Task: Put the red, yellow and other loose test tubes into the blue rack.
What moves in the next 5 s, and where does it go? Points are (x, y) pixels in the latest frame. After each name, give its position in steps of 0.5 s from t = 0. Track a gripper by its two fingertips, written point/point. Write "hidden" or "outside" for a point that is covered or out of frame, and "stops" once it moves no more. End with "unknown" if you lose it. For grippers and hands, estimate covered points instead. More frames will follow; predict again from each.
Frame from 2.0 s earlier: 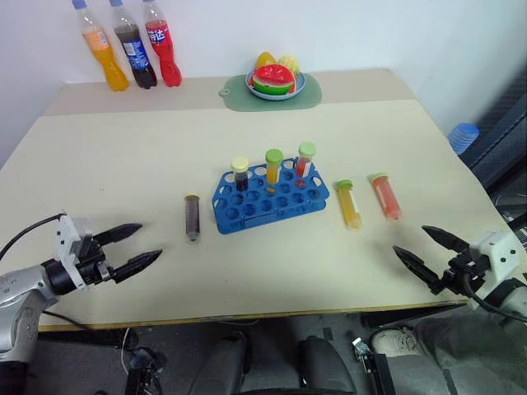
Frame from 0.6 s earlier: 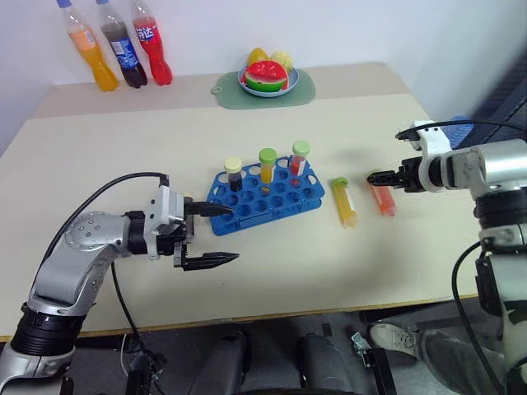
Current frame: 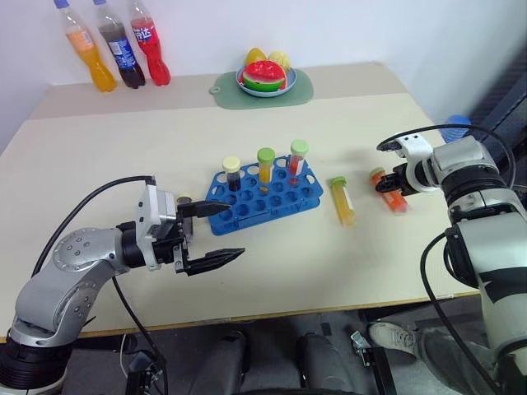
red test tube with light green cap: (390, 191) (361, 171) (326, 169) (305, 172) (309, 184) (309, 184) (311, 184) (319, 186) (308, 184) (308, 184) hidden
yellow test tube with green cap: (343, 201) (336, 198) (340, 200) (342, 201) (343, 201) (343, 201) (348, 202) (381, 207) (315, 214) (264, 176) (263, 173)
blue test tube rack: (263, 195) (257, 195) (260, 195) (262, 195) (263, 195) (263, 195) (264, 195) (273, 195) (262, 195) stops
left gripper: (231, 206)/(245, 249) (227, 202)/(243, 239) (226, 202)/(243, 237) (225, 202)/(243, 235) (228, 201)/(247, 234) (235, 202)/(252, 236) (228, 207)/(247, 240) (225, 202)/(245, 234) (212, 214)/(231, 246) (200, 211)/(220, 242) (197, 210)/(218, 240)
right gripper: (375, 189)/(382, 181) (347, 170)/(359, 159) (314, 164)/(330, 156) (291, 167)/(312, 159) (289, 188)/(322, 170) (326, 190)/(350, 181) (335, 201)/(344, 197) (369, 208)/(374, 192) (297, 217)/(310, 200) (248, 170)/(268, 160) (249, 165)/(266, 156)

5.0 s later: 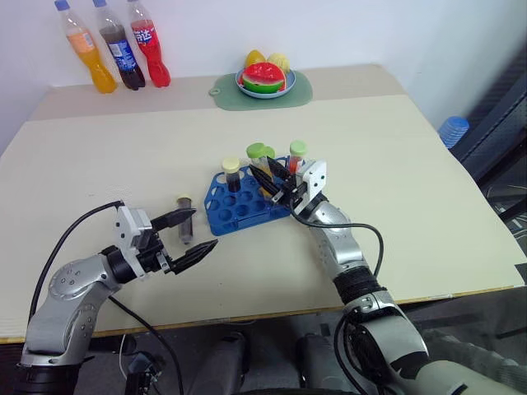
red test tube with light green cap: hidden (314, 184) (310, 182) (310, 181) (312, 181) (315, 181) (316, 181) (323, 181) (329, 184) stops
yellow test tube with green cap: (263, 173) (270, 179) (268, 176) (269, 177) (271, 177) (271, 180) (280, 187) (291, 193) stops
dark test tube with cream cap: (185, 219) (186, 218) (185, 219) (185, 219) (186, 218) (186, 218) (187, 218) (191, 216) (196, 215) (194, 215) (217, 197)
blue test tube rack: (263, 195) (265, 196) (263, 195) (263, 196) (265, 195) (267, 195) (270, 195) (275, 196) stops
left gripper: (197, 210)/(218, 240) (196, 207)/(217, 238) (196, 206)/(217, 235) (194, 201)/(217, 225) (194, 202)/(217, 225) (191, 204)/(215, 226) (172, 205)/(201, 217) (148, 221)/(180, 217) (198, 202)/(203, 196) (195, 210)/(206, 205) (221, 185)/(227, 190)
right gripper: (249, 165)/(266, 156) (256, 174)/(275, 167) (248, 181)/(272, 160) (266, 202)/(291, 175) (259, 184)/(278, 168) (264, 187)/(278, 177) (280, 208)/(297, 187) (309, 242)/(326, 209) (312, 246)/(329, 211) (314, 249)/(334, 216) (314, 241)/(337, 211)

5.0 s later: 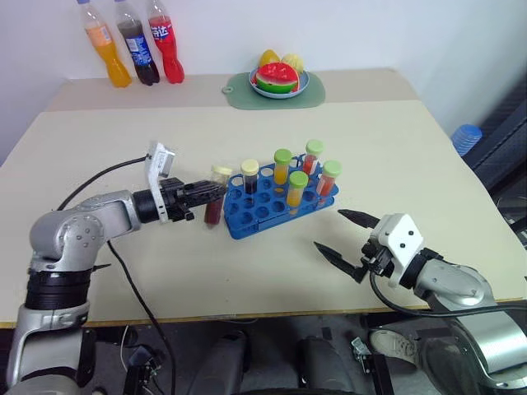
dark test tube with cream cap: (217, 197) (258, 189) (270, 187) (273, 186) (267, 186) (267, 185) (267, 185) (267, 184) (265, 184) stops
left gripper: (221, 185)/(227, 190) (259, 174)/(269, 183) (270, 172)/(281, 184) (273, 173)/(285, 185) (263, 173)/(285, 195) (263, 171)/(290, 196) (262, 178)/(283, 198) (261, 184)/(275, 199) (258, 184)/(274, 199) (255, 178)/(279, 202) (256, 174)/(280, 198)
right gripper: (314, 241)/(337, 211) (318, 235)/(345, 207) (319, 235)/(348, 207) (320, 232)/(349, 204) (323, 231)/(351, 203) (325, 230)/(353, 202) (324, 230)/(353, 202) (323, 230)/(352, 202) (322, 230)/(351, 203) stops

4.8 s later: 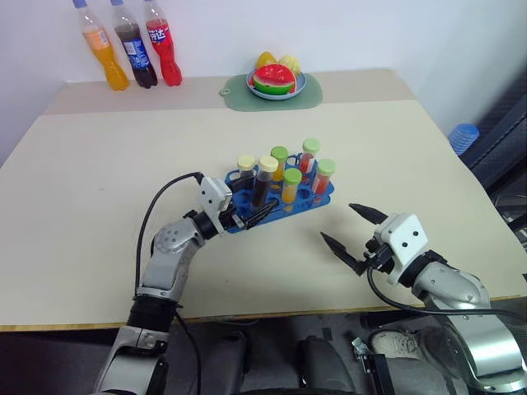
yellow test tube with green cap: (290, 190) (290, 190) (290, 190) (291, 191) (291, 191) (291, 191) (293, 191) (295, 192) (298, 194) stops
dark test tube with cream cap: (263, 184) (261, 184) (258, 196) (258, 196) (257, 198) (256, 200) (262, 198) (268, 195) (272, 202) (272, 207) (270, 208)
left gripper: (255, 176)/(278, 201) (258, 170)/(283, 195) (258, 184)/(273, 193) (258, 184)/(274, 193) (254, 188)/(272, 197) (252, 189)/(271, 198) (259, 182)/(279, 192) (267, 178)/(286, 189) (271, 189)/(290, 200) (251, 204)/(270, 219) (215, 216)/(238, 236)
right gripper: (319, 231)/(348, 204) (319, 233)/(348, 205) (316, 239)/(343, 211) (318, 252)/(343, 220) (318, 254)/(343, 220) (319, 253)/(343, 220) (319, 252)/(344, 219) (321, 255)/(345, 221) (326, 260)/(349, 225) (335, 262)/(359, 229) (344, 262)/(369, 233)

